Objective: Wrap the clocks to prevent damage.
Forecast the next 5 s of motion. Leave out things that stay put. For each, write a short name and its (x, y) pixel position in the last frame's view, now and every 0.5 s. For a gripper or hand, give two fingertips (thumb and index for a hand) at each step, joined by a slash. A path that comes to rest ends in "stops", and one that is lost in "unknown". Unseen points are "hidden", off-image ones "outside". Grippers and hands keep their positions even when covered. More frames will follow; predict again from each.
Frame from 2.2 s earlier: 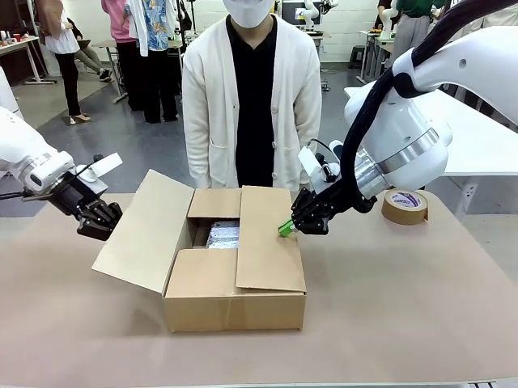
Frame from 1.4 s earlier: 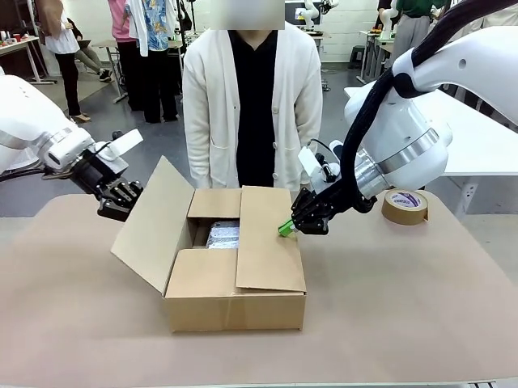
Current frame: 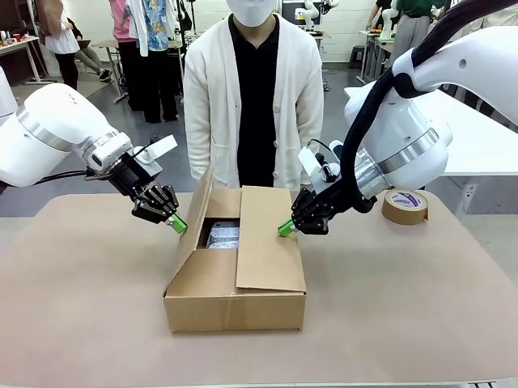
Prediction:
roll of brown packing tape: (405, 207) (405, 207) (405, 207) (405, 207) (405, 207) (390, 198) (318, 155) (276, 139) (258, 142) (240, 145) (239, 151)
hand on the left: outside outside outside outside (210, 200)/(206, 210) (217, 192)/(213, 203) (254, 160)/(252, 176) (260, 138)/(263, 158) (247, 123)/(248, 150) (227, 128)/(233, 138) (225, 141)/(230, 152)
hand on the right: outside outside outside outside (384, 188)/(400, 192) (374, 190)/(384, 193) (323, 145)/(321, 156) (285, 127)/(283, 128) (263, 133)/(258, 140) (242, 133)/(243, 146) (241, 136)/(244, 150)
robot's left gripper: (184, 229)/(184, 229) (183, 229)/(183, 228) (193, 225)/(193, 225) (195, 236)/(195, 236) stops

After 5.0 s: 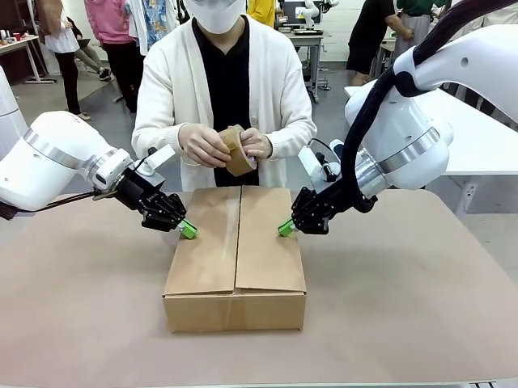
roll of brown packing tape: (239, 151) (245, 183) (238, 198) (236, 203) (236, 209) (237, 211) (236, 213) (236, 213) (236, 212) (234, 196) (236, 184)
hand on the left: (225, 141)/(230, 152) (231, 177)/(232, 188) (228, 249)/(227, 260) (232, 274)/(230, 287) (235, 287)/(233, 302) (236, 289)/(234, 304) (234, 293)/(232, 309) (236, 301)/(232, 309) (249, 292)/(242, 308) (253, 285)/(245, 308) (254, 284)/(245, 308)
hand on the right: (241, 136)/(244, 150) (239, 158)/(251, 173) (236, 174)/(250, 191) (234, 182)/(250, 199) (235, 191)/(252, 206) (236, 196)/(253, 211) (235, 198)/(252, 213) (234, 198)/(251, 213) (235, 188)/(248, 204) (232, 175)/(244, 190) (233, 163)/(245, 178)

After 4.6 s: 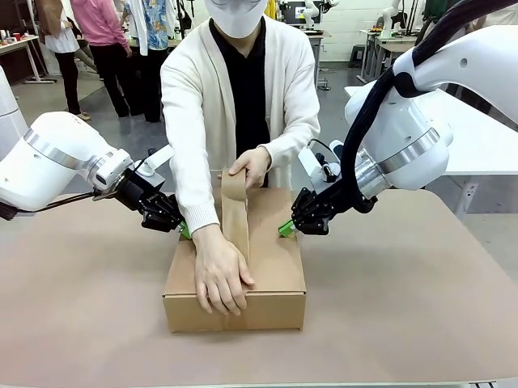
roll of brown packing tape: (234, 192) (236, 181) (238, 170) (238, 174) (238, 181) (239, 189) (240, 192) (241, 193) (242, 193) (265, 175) (324, 188)
hand on the left: (253, 284)/(245, 308) (254, 284)/(245, 308) (254, 284)/(245, 307) (255, 283)/(245, 307) (257, 282)/(245, 307) (266, 277)/(251, 310) (263, 251)/(253, 281) (252, 199)/(253, 217) (243, 185)/(245, 200) (238, 190)/(244, 200) (224, 192)/(226, 201)
hand on the right: (231, 172)/(244, 187) (233, 161)/(245, 175) (236, 150)/(247, 164) (237, 156)/(247, 168) (238, 167)/(247, 177) (239, 177)/(248, 185) (240, 181)/(249, 188) (241, 180)/(250, 188) (240, 183)/(250, 189) (265, 165)/(270, 174) (283, 175)/(287, 185)

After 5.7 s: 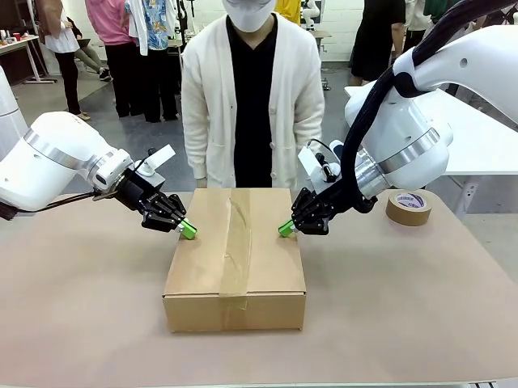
brown cardboard box: (236, 259) (236, 259) (236, 259) (236, 259) (239, 237) (245, 200) (261, 164) (317, 137) (365, 113) (394, 109) (426, 116)
hand on the left: (206, 194)/(202, 204) (198, 197)/(195, 207) (197, 177)/(192, 185) (194, 185)/(186, 203) (196, 182)/(188, 207) (204, 154)/(195, 178) (223, 128)/(214, 150) (285, 107)/(287, 124) (335, 90)/(346, 102) (353, 89)/(361, 101) (384, 93)/(390, 105)
hand on the right: (308, 189)/(310, 200) (290, 194)/(294, 205) (295, 179)/(303, 188) (296, 187)/(304, 212) (292, 182)/(301, 214) (287, 154)/(299, 180) (287, 128)/(301, 149) (303, 115)/(321, 132) (323, 104)/(344, 117) (363, 104)/(383, 115) (405, 110)/(424, 121)
robot's left gripper: (195, 235)/(195, 235) (185, 225)/(185, 225) (118, 163)/(118, 163) (82, 133)/(82, 133) (89, 135)/(89, 135) (89, 135)/(89, 135) (71, 134)/(93, 125) (52, 114)/(74, 100) (30, 124)/(52, 109) (13, 126)/(30, 108) (12, 137)/(28, 119)
robot's right gripper: (280, 233)/(281, 233) (290, 223)/(290, 223) (346, 152)/(346, 152) (383, 142)/(383, 142) (386, 128)/(386, 128) (386, 128)/(386, 128) (389, 116)/(401, 137) (408, 119)/(420, 143) (423, 128)/(439, 153) (454, 146)/(468, 174) (455, 150)/(470, 176)

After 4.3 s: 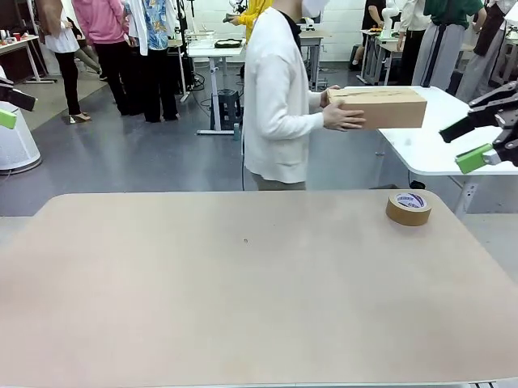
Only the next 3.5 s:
brown cardboard box: (376, 108) (419, 112) (436, 121) (449, 124) stops
hand on the left: (338, 87)/(348, 99) (375, 91)/(380, 103) (398, 96)/(404, 108) (409, 101)/(413, 113) stops
hand on the right: (342, 102)/(363, 112) (393, 107)/(414, 118) (422, 115)/(439, 125) (433, 119)/(452, 129) (433, 122)/(451, 131) stops
robot's left gripper: (16, 123)/(35, 107) (13, 133)/(29, 115) (12, 138)/(28, 120) stops
robot's right gripper: (445, 141)/(460, 167) (456, 149)/(470, 176) stops

